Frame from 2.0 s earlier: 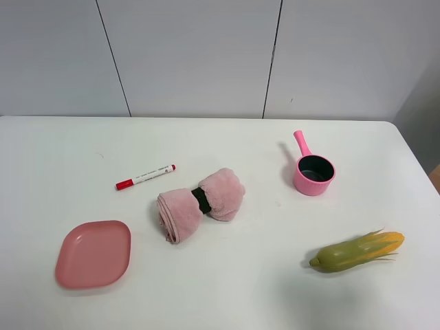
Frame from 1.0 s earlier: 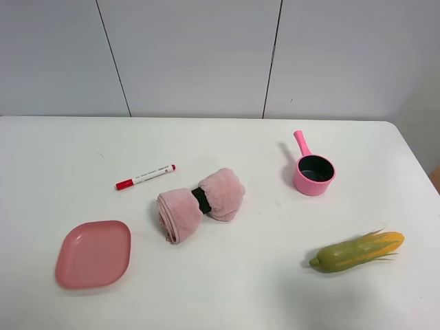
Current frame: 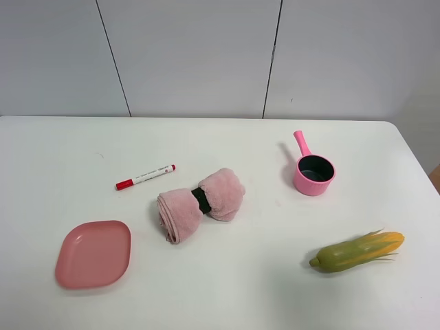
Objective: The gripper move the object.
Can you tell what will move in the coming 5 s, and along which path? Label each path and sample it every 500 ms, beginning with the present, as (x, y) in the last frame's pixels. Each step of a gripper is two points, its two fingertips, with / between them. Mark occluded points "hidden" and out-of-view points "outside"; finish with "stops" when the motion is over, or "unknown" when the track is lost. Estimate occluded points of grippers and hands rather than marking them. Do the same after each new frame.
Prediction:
small pink saucepan: (313, 170) (313, 170) (313, 170) (313, 170) (313, 170) (313, 170) (313, 170) (313, 170) (314, 169) (314, 167) (297, 118)
black robot gripper: outside outside (413, 149)/(439, 152) (381, 158)/(434, 162) (353, 150)/(404, 156) (338, 152)/(384, 157) (326, 159)/(366, 161) (318, 164)/(353, 168) (319, 167)/(346, 172) (327, 167)/(338, 171) (311, 117)/(321, 120)

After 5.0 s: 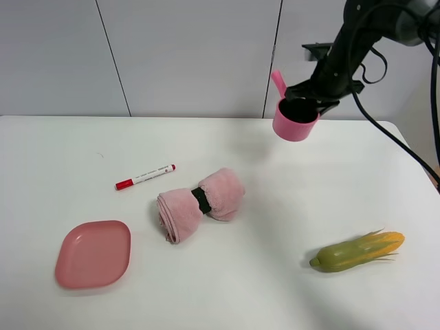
small pink saucepan: (295, 113) (230, 98) (200, 120) (201, 138) (199, 142) stops
black robot gripper: (309, 113)/(320, 115) (245, 96)/(255, 99) (212, 120)/(222, 123) (212, 136)/(221, 139) (203, 140)/(223, 140) (193, 126)/(232, 120) (199, 93)/(248, 81) (196, 61)/(254, 47) (253, 73)/(314, 61) (328, 102)/(390, 93) outside

